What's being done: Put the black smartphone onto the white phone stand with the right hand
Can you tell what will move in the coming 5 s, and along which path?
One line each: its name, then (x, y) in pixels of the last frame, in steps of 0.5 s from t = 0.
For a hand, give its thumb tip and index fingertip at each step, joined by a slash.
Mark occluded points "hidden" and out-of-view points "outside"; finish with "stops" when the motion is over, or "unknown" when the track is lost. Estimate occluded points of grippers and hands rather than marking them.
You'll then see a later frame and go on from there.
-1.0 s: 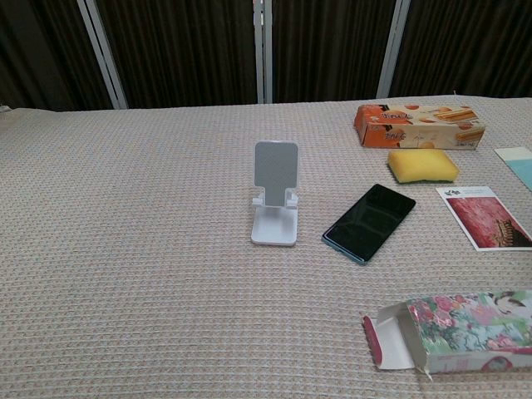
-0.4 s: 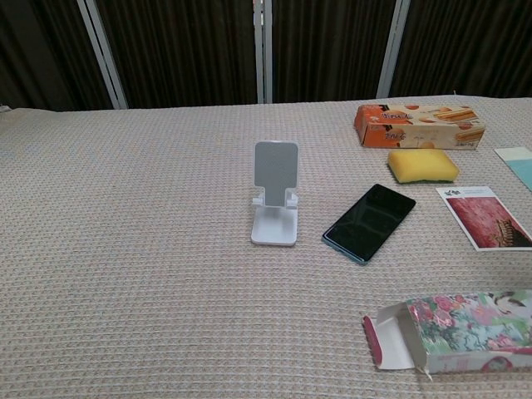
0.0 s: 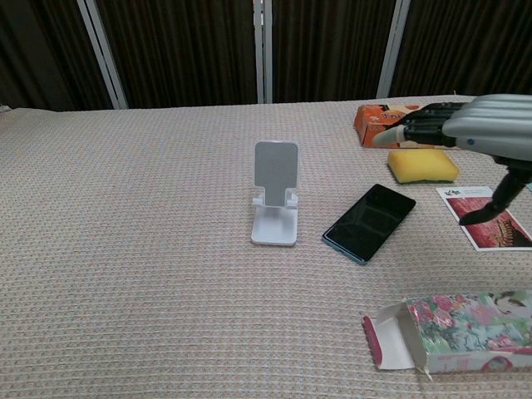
black smartphone: (369, 224) (369, 224) (368, 221) (368, 221) (372, 223) (380, 194) (345, 139) (278, 99) (270, 112) (276, 129) (278, 137)
right robot hand: (461, 222)/(391, 126) (390, 245)/(319, 175) (387, 241)/(325, 179) (398, 233)/(338, 175) (399, 233)/(356, 172) (405, 206)/(363, 137) (373, 140)/(320, 74) (308, 85)/(232, 46) (300, 106)/(212, 73) (305, 127)/(217, 96) (306, 137)/(219, 104)

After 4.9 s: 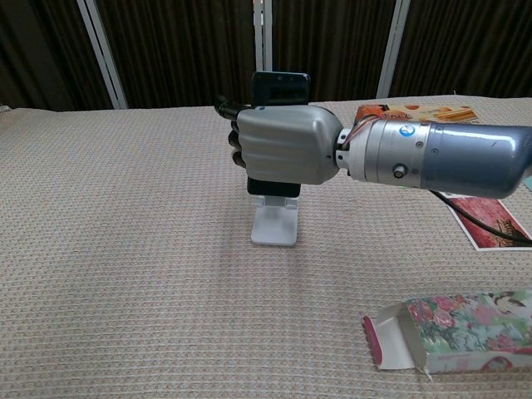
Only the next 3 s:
black smartphone: (278, 136) (280, 143) (278, 147) stops
right robot hand: (306, 136)/(219, 102) (309, 145)/(219, 110) (307, 149)/(219, 111) (310, 150)/(220, 109) (346, 138)/(255, 77) (432, 93)/(366, 12) outside

